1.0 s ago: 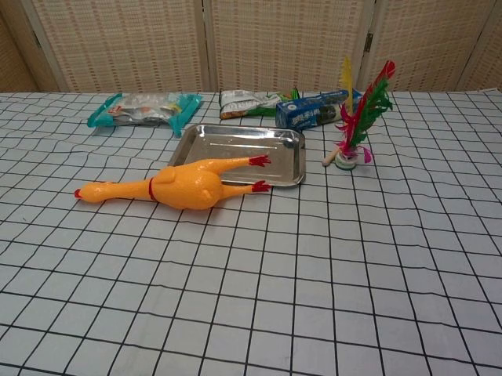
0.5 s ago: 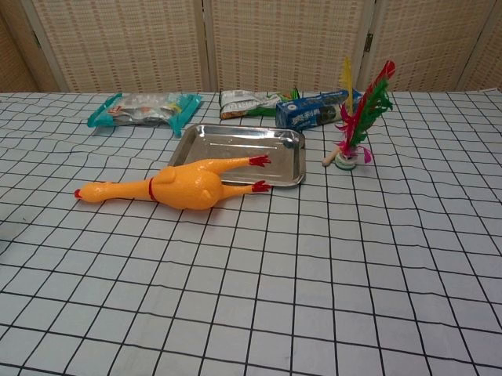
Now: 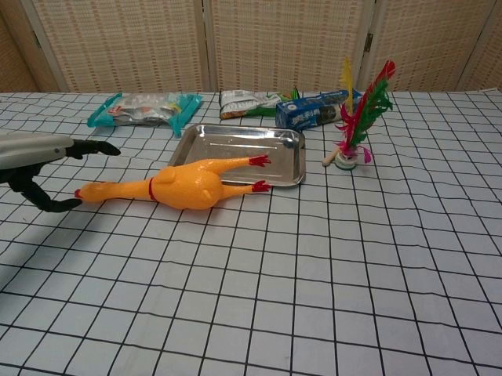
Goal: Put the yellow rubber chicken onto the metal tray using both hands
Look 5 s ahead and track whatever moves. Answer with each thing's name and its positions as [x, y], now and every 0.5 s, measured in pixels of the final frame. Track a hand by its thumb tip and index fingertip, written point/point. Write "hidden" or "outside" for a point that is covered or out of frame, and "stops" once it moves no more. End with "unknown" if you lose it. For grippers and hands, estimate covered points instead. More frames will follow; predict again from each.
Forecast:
yellow rubber chicken: [179, 186] [179, 186] [184, 185] [180, 156] [179, 122] [178, 112] [179, 109] [174, 103] [172, 95] [175, 97] [173, 105]
left robot hand: [81, 201]/[119, 154] [130, 204]/[162, 164] [144, 183]/[155, 167] [135, 151]/[146, 137] [132, 120]/[144, 106] [131, 106]/[144, 93] [129, 102]/[143, 88] [124, 97]/[136, 83] [121, 92]/[133, 78] [124, 93]/[137, 80] [119, 99]/[130, 87]

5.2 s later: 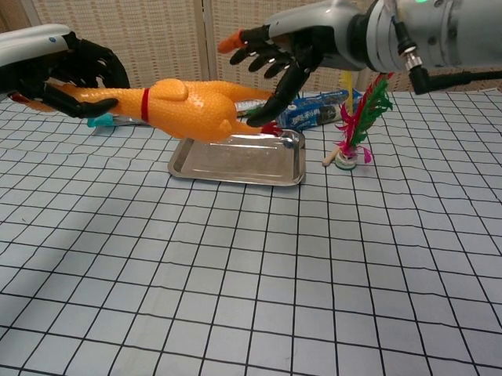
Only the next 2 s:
yellow rubber chicken: [173, 108] [202, 118] [224, 130] [233, 139] [239, 146]
metal tray: [238, 154] [238, 154] [241, 154] [249, 154] [261, 155]
left robot hand: [117, 102]/[128, 90] [153, 111]/[161, 102] [183, 126]/[188, 118] [192, 128]/[201, 106] [195, 123]/[212, 75]

